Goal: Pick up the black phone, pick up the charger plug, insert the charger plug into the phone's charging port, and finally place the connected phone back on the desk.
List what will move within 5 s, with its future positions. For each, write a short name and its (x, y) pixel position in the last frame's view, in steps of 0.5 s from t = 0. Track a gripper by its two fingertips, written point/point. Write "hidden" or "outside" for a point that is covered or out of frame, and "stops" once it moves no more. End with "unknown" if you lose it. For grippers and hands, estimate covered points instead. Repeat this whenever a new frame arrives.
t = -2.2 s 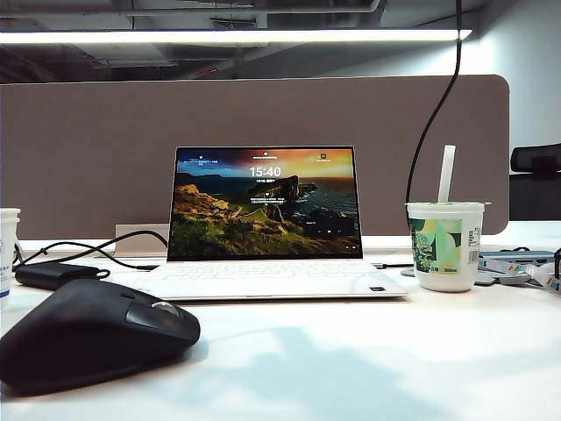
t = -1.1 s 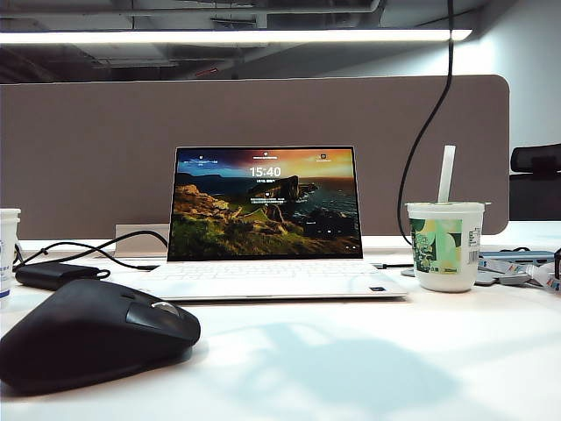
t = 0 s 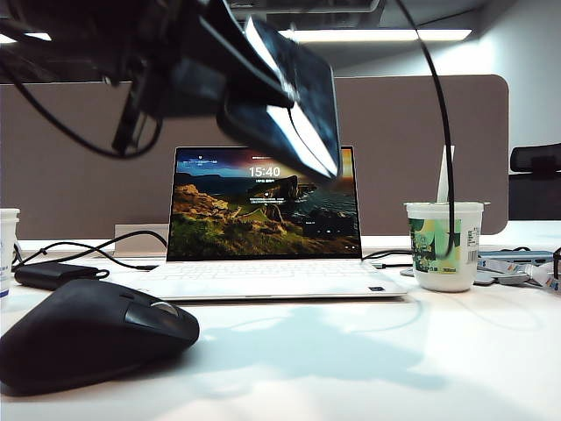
black phone: (281, 97) (306, 220) (359, 260) (366, 309) (363, 328) (369, 333) (380, 341) stops
charger plug with black cable: (288, 34) (322, 149) (366, 180) (367, 216) hidden hidden (363, 289) stops
black computer mouse: (96, 335) (96, 335) (96, 335) (91, 335) (83, 336) stops
robot's left gripper: (291, 110)/(296, 101) (317, 223)/(324, 215) (371, 270)/(378, 263) (371, 302)/(379, 296) (335, 336)/(380, 304) (334, 299)/(399, 259) (294, 279)/(364, 254) (264, 117)/(267, 115) (178, 48)/(181, 47) (132, 38)/(135, 36) (106, 1)/outside

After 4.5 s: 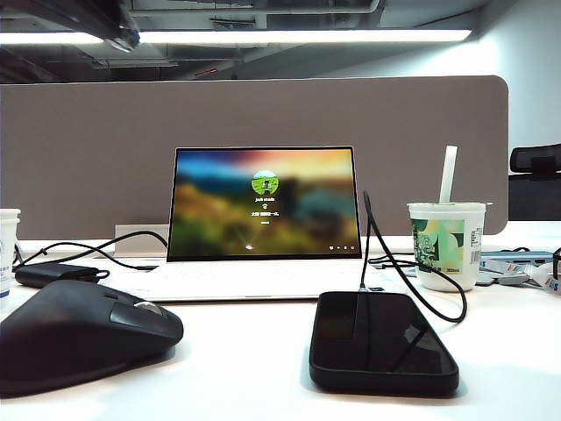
robot's left gripper: (131, 37)/(134, 35) outside outside (41, 7)/(42, 5) outside outside outside outside stops

